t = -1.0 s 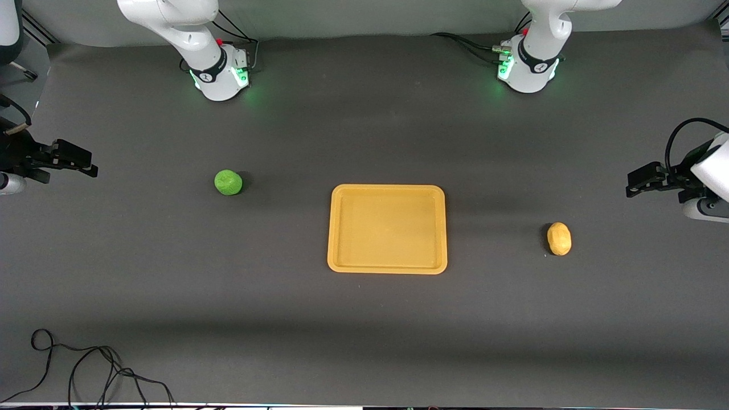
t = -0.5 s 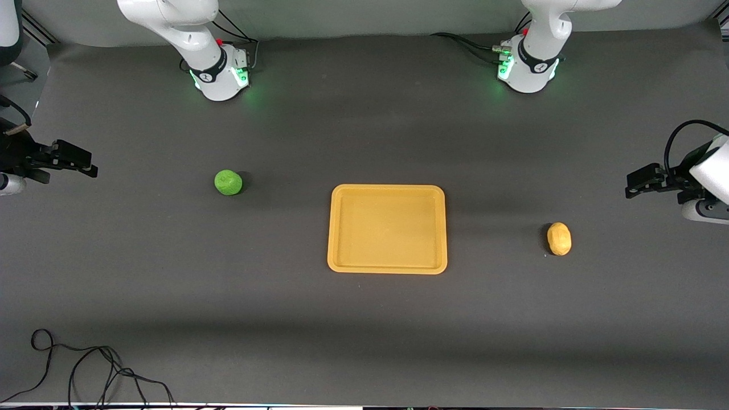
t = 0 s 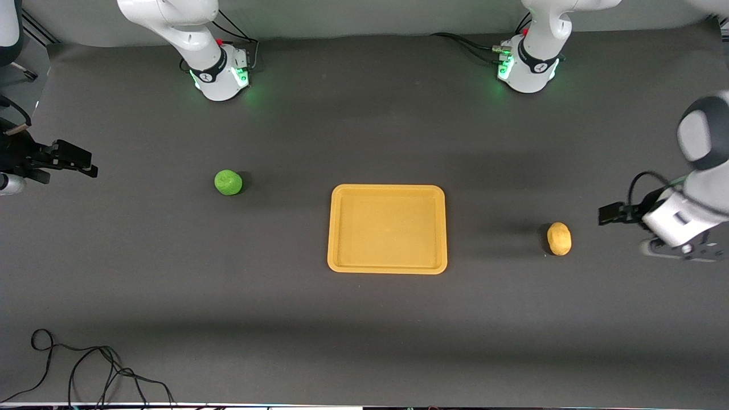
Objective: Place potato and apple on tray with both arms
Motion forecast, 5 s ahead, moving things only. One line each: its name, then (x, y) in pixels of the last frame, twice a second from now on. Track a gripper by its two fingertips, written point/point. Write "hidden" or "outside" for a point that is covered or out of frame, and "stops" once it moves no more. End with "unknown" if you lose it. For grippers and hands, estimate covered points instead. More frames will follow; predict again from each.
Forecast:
yellow potato: (559, 239) (559, 239) (552, 241) (545, 243) (541, 244) hidden hidden hidden (429, 226) stops
robot's left gripper: (603, 220)/(644, 224) (570, 234)/(604, 238) (548, 239)/(577, 242) (558, 237)/(578, 238) (479, 245)/(500, 243) (421, 223)/(440, 222) (420, 223)/(439, 222) (419, 225)/(439, 223) (419, 228)/(449, 226) (460, 243)/(495, 238) (560, 207)/(604, 208)
robot's right gripper: (50, 179)/(94, 174) (50, 179)/(94, 174) (50, 179)/(94, 174) (50, 179)/(94, 174) (76, 173)/(119, 168) (135, 128)/(176, 125) (138, 106)/(177, 104) (165, 142)/(199, 140) (192, 174)/(222, 172) (204, 184)/(231, 183) (213, 190)/(238, 189)

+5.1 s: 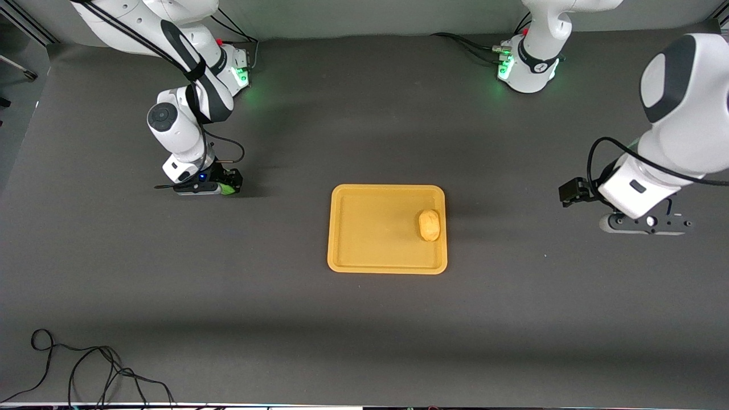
green apple: (228, 182) (214, 179) (224, 180) (258, 186) (326, 200) (388, 218) (385, 231) stops
robot's left gripper: (566, 203)/(611, 204) (582, 194)/(629, 196) (612, 200)/(661, 201) (614, 199)/(663, 201) (629, 198)/(678, 201) (630, 180)/(677, 186) (629, 179)/(677, 186) (623, 182)/(670, 188) stops
robot's right gripper: (215, 191)/(237, 190) (207, 191)/(228, 190) (162, 172)/(189, 171) (217, 198)/(247, 198) (345, 189)/(372, 195) (372, 223)/(395, 229) (372, 237)/(394, 241) (369, 238)/(399, 244) (347, 206)/(384, 215) (242, 178)/(286, 184) (117, 170)/(162, 172)

